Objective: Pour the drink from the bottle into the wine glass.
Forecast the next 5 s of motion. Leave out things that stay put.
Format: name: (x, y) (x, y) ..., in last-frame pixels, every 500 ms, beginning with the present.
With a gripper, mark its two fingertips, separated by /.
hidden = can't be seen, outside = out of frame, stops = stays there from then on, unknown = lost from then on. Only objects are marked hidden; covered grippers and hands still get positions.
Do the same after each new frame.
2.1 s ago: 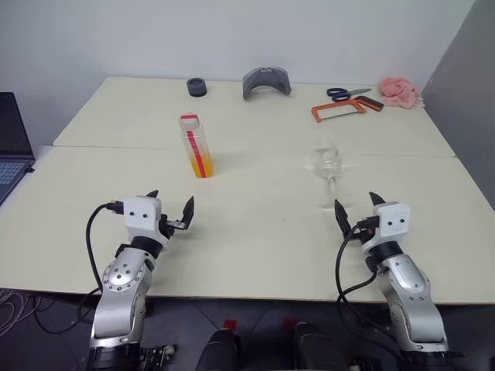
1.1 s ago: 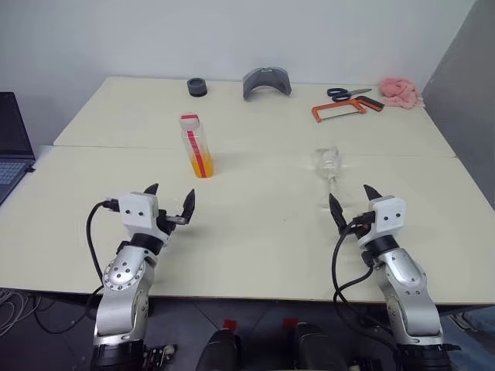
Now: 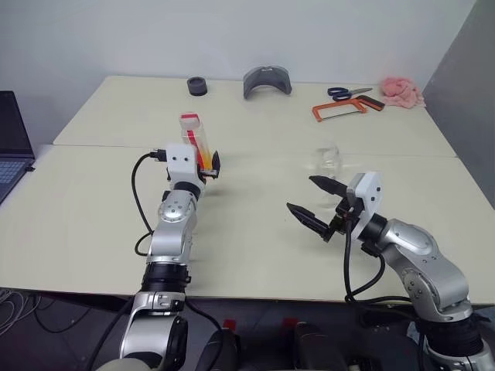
clear bottle of orange drink: (197, 148) (197, 148) (197, 148) (198, 147) (204, 148) (246, 162) (284, 199) (284, 201) (283, 212) (284, 206) (284, 201)
white bottle cap with red stripe: (189, 121) (189, 121) (189, 121) (191, 119) (199, 119) (241, 134) (286, 170) (288, 174) (289, 190) (289, 182) (289, 175)
left gripper: (183, 148)/(216, 151) (182, 136)/(217, 137) (178, 129)/(213, 129) (180, 128)/(210, 128) (190, 129)/(212, 129) (238, 141)/(257, 148) (291, 179)/(295, 198) (293, 182)/(298, 201) (296, 194)/(302, 216) (297, 188)/(303, 208) (297, 181)/(303, 200)
right gripper: (286, 203)/(309, 177) (279, 200)/(300, 171) (278, 197)/(299, 168) (277, 197)/(297, 167) (278, 196)/(298, 166) (281, 193)/(303, 162) (276, 180)/(301, 152) (273, 179)/(290, 157) (279, 202)/(278, 179) (274, 193)/(287, 167) (269, 183)/(295, 155)

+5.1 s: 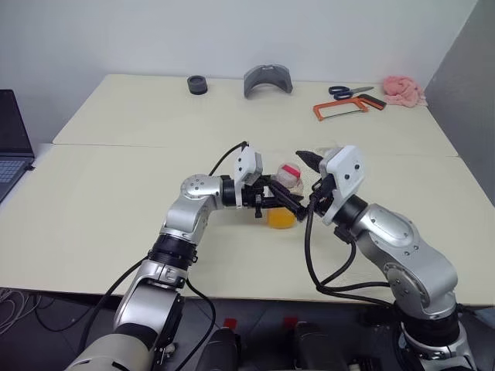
white bottle cap with red stripe: (289, 173) (288, 175) (291, 181) (293, 180) (292, 173) (291, 166) (289, 174) (285, 174) (284, 172) (283, 169) (281, 164)
right gripper: (268, 181)/(296, 152) (266, 178)/(286, 157) (273, 193)/(281, 166) (276, 194)/(284, 166) (275, 180)/(287, 160) (274, 166)/(291, 154) (275, 183)/(282, 159) (271, 180)/(292, 146) (273, 177)/(297, 146) (281, 178)/(305, 148) (265, 170)/(290, 139)

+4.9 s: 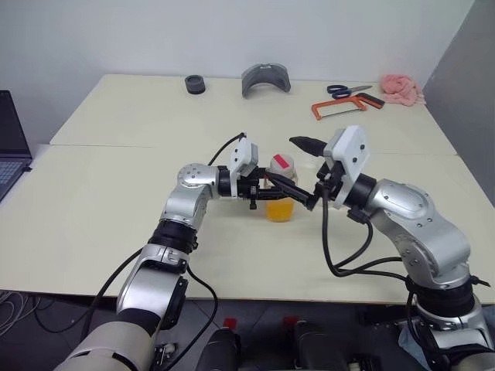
clear bottle of orange drink: (280, 191) (279, 192) (278, 191) (277, 190) (277, 190) (277, 190) (277, 190) (277, 191) (277, 192) (274, 192) (266, 189)
white bottle cap with red stripe: (282, 164) (281, 163) (280, 162) (279, 163) (278, 164) (278, 164) (278, 164) (279, 165) (279, 165) (298, 165) (384, 188)
left gripper: (291, 174)/(296, 192) (290, 174)/(295, 192) (289, 174)/(294, 192) (288, 173)/(293, 192) (288, 173)/(293, 192) (288, 173)/(293, 192) (288, 173)/(293, 192) (289, 174)/(295, 193) (290, 175)/(296, 194) (287, 176)/(293, 194) (277, 171)/(284, 189)
right gripper: (265, 172)/(289, 139) (267, 169)/(292, 139) (270, 171)/(295, 143) (274, 173)/(298, 146) (275, 175)/(300, 148) (272, 181)/(294, 153) (270, 178)/(293, 150) (267, 173)/(286, 150) (264, 168)/(277, 152) (282, 169)/(295, 152) (366, 184)/(388, 177)

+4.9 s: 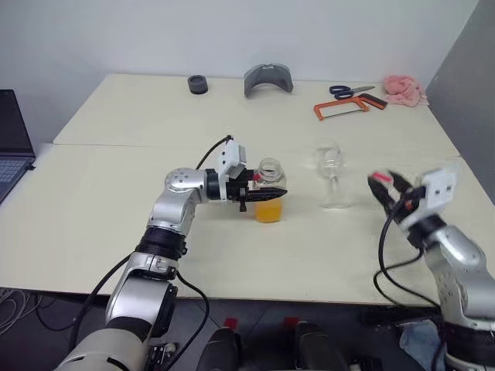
clear bottle of orange drink: (269, 191) (254, 180) (210, 163) (165, 150) (160, 150) stops
white bottle cap with red stripe: (384, 180) (384, 221) (384, 221) (384, 221) (384, 221) (384, 221) hidden (384, 221) stops
clear wine glass: (330, 173) (327, 173) (327, 173) (327, 173) (327, 173) (327, 173) (327, 173) (327, 173) (327, 173) (324, 169) (322, 164)
left gripper: (281, 174)/(288, 192) (261, 162)/(271, 178) (207, 144)/(223, 153) (152, 131)/(174, 134) (145, 145)/(179, 151) (155, 180)/(189, 186) (192, 206)/(216, 220) (238, 213)/(250, 242) (257, 220)/(263, 256) (241, 198)/(253, 229) (227, 182)/(243, 209)
right gripper: (368, 177)/(388, 171) (359, 213)/(387, 202) (294, 198)/(319, 178) (220, 182)/(241, 155) (222, 187)/(242, 159) (240, 198)/(260, 171) (282, 181)/(303, 163) (309, 179)/(320, 168) (315, 186)/(323, 178) (319, 187)/(324, 180) (321, 182)/(326, 177)

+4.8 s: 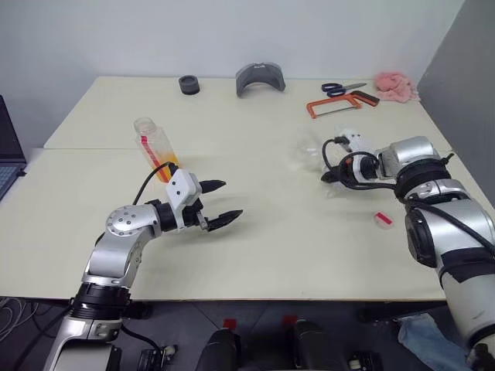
clear wine glass: (319, 163) (326, 164) (334, 166) (320, 181) (292, 205) (313, 211) (325, 214) (320, 212) (308, 207) (301, 205) (296, 203)
left gripper: (227, 183)/(243, 210) (228, 181)/(244, 208) (229, 179)/(246, 206) (231, 178)/(247, 205) (232, 179)/(248, 206) (233, 182)/(249, 209) (233, 184)/(248, 211) (234, 186)/(249, 213) (237, 188)/(251, 216) (234, 191)/(248, 220) (233, 192)/(246, 220)
right gripper: (321, 179)/(326, 174) (322, 186)/(327, 182) (324, 193)/(328, 189) (325, 197)/(329, 194) (327, 200)/(331, 197) (333, 205)/(336, 201) (336, 211)/(340, 205) (342, 212)/(348, 194) (356, 206)/(353, 176) (336, 201)/(330, 174) (318, 195)/(310, 169)

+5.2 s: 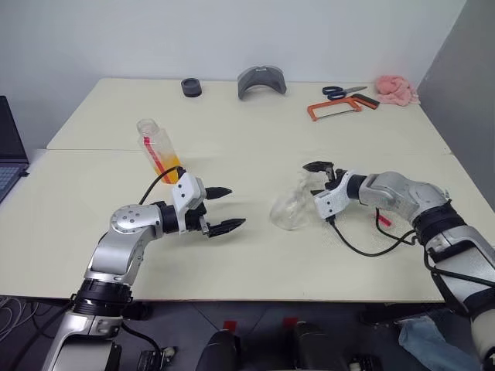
clear bottle of orange drink: (161, 151) (161, 151) (161, 151) (156, 152) (148, 155) (148, 155) (148, 155) (155, 153) (160, 151) stops
white bottle cap with red stripe: (384, 221) (384, 221) hidden hidden (372, 218) (372, 218) (372, 218) (377, 220) (381, 222) stops
clear wine glass: (295, 202) (294, 200) (315, 172) (309, 161) (280, 158) (267, 159) (268, 159) (274, 160) (277, 160) stops
left gripper: (233, 191)/(246, 220) (233, 192)/(247, 220) (228, 189)/(243, 216) (220, 185)/(238, 209) (207, 181)/(229, 201) (198, 174)/(222, 195) (200, 170)/(224, 192) (162, 193)/(193, 203) (137, 180)/(172, 186) (135, 164)/(168, 170) (139, 155)/(171, 162)
right gripper: (310, 192)/(302, 167) (302, 189)/(295, 179) (318, 179)/(320, 173) (304, 176)/(310, 171) (269, 174)/(275, 171) (254, 180)/(265, 173) (249, 193)/(271, 179) (268, 217)/(289, 194) (265, 227)/(285, 201) (259, 226)/(280, 199) (256, 226)/(277, 199)

